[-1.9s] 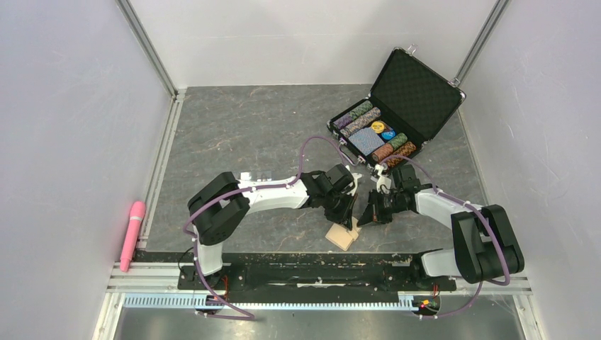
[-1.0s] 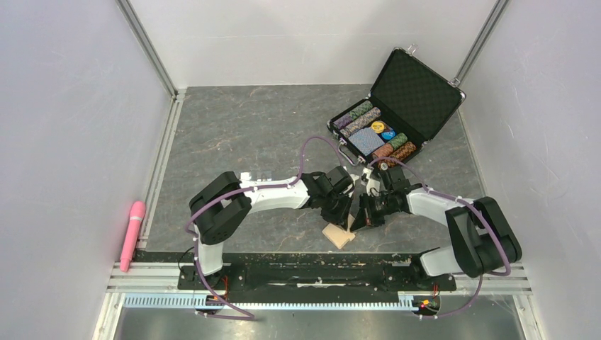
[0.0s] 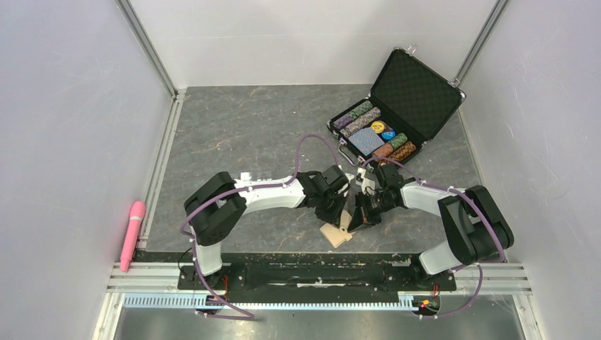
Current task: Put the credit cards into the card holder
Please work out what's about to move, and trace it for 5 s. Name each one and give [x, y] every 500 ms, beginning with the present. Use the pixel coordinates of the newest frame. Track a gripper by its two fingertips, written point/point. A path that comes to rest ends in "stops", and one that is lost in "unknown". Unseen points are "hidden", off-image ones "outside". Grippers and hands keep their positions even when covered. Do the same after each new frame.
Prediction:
robot's right gripper: [348, 230]/[348, 230] [348, 230]/[348, 230] [348, 230]/[348, 230] [348, 230]/[348, 230] [348, 230]/[348, 230] [348, 226]/[348, 226] [348, 226]/[348, 226] [348, 224]/[348, 224] [346, 218]/[346, 218] stops

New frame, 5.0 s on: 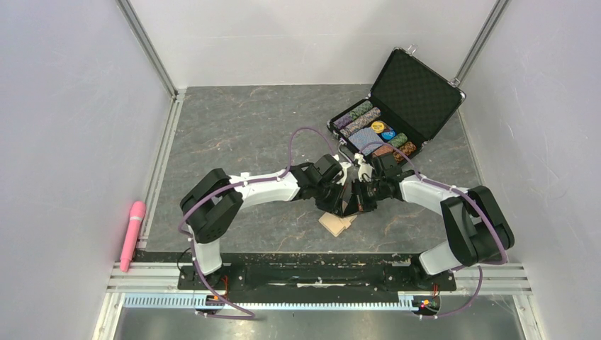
robot's left gripper: [342, 215]/[342, 215] [340, 211]/[340, 211] [337, 211]/[337, 211] [335, 211]/[335, 211] [337, 208]/[337, 208] [335, 209]/[335, 209] [331, 211]/[331, 211] [331, 211]/[331, 211] [331, 212]/[331, 212] [320, 182]/[341, 184] [281, 155]/[295, 145]
robot's right gripper: [344, 215]/[344, 215] [343, 214]/[343, 214] [340, 211]/[340, 211] [337, 212]/[337, 212] [339, 202]/[339, 202] [338, 203]/[338, 203] [337, 208]/[337, 208] [334, 212]/[334, 212] [334, 212]/[334, 212] [336, 183]/[348, 181] [358, 172]/[377, 177]

